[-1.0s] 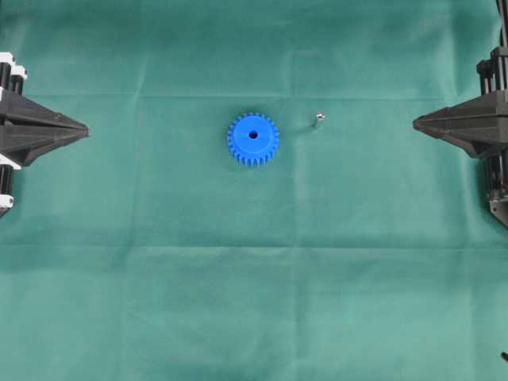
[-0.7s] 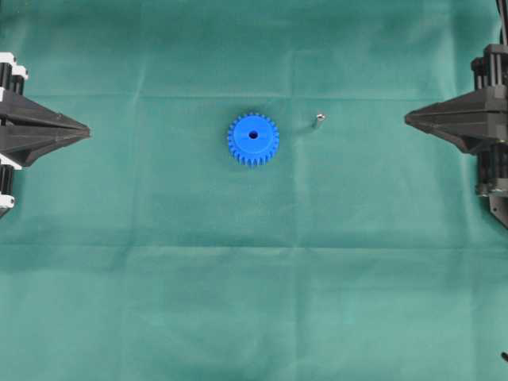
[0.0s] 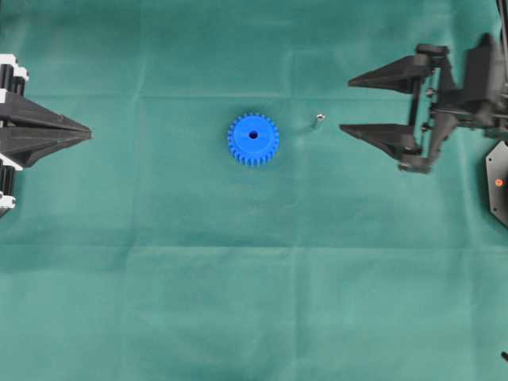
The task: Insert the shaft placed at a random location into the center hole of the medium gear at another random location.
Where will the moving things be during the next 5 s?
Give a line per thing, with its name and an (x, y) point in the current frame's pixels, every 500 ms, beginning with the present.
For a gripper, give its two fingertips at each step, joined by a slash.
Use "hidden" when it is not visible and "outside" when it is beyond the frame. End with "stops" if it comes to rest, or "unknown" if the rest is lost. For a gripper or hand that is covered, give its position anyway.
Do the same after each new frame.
small metal shaft: (319, 121) (319, 121) (319, 121) (319, 120) (319, 117) (319, 110) (321, 107) (301, 112) (256, 124) (252, 125) (252, 128)
robot's right gripper: (338, 127)/(345, 78) (317, 122)/(328, 81) (311, 126)/(323, 88) (309, 124)/(316, 99) (310, 115)/(312, 109) (313, 106)/(314, 99) (315, 101)/(317, 94) (293, 107)/(295, 100) (247, 119)/(249, 112) (239, 120)/(240, 112) (240, 124)/(241, 117)

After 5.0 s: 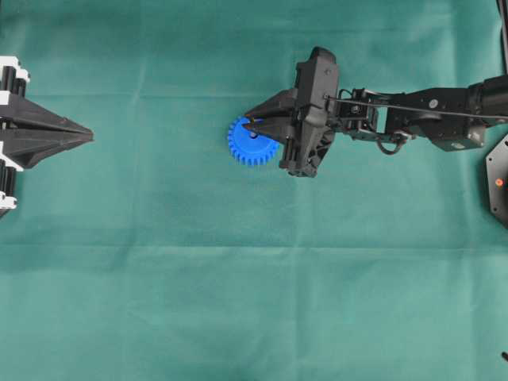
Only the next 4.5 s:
robot's right gripper: (240, 124)/(241, 117) (241, 127)/(242, 120) (242, 133)/(243, 127) (242, 133)/(243, 126) (238, 149)/(246, 106) (246, 140)/(253, 94) (273, 142)/(280, 96) (297, 143)/(304, 95) (298, 143)/(305, 96) unknown

